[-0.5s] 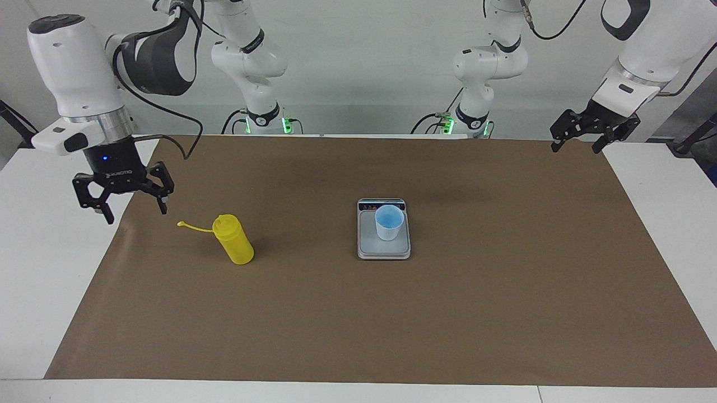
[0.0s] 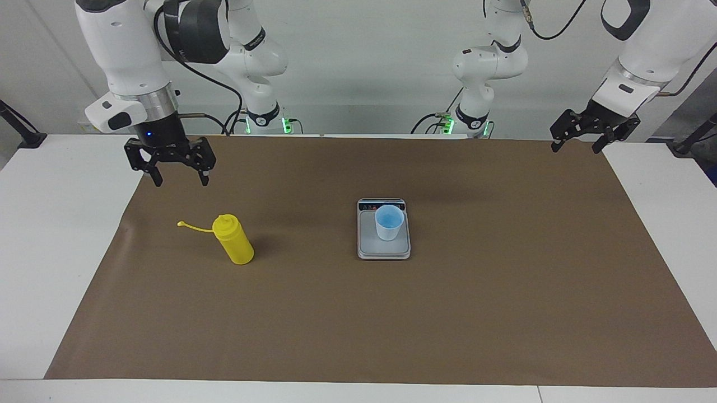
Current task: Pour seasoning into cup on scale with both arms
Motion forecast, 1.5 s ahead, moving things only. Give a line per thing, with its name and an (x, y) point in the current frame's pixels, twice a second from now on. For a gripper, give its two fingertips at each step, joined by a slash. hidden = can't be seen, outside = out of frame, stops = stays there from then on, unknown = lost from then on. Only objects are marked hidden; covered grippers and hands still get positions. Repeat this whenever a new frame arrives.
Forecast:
robot's right gripper: (159, 186)/(203, 185) (178, 156)/(219, 156) (183, 155)/(223, 157) (177, 156)/(217, 160)

